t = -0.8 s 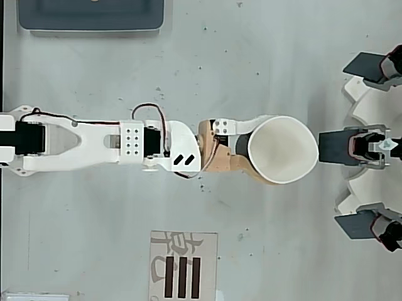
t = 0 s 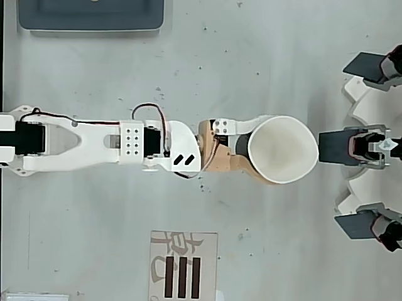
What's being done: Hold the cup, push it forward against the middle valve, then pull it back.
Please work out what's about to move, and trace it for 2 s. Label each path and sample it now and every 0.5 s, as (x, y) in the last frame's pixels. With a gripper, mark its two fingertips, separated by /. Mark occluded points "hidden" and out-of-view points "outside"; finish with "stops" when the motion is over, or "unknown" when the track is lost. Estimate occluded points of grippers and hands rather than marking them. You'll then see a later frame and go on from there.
paper cup with white interior: (278, 149) (284, 149) (313, 146) (314, 145) (292, 143)
white and tan robot gripper: (280, 118)/(279, 182) (286, 117)/(285, 182) (315, 115)/(314, 180) (317, 114)/(316, 178) (293, 112)/(294, 177)

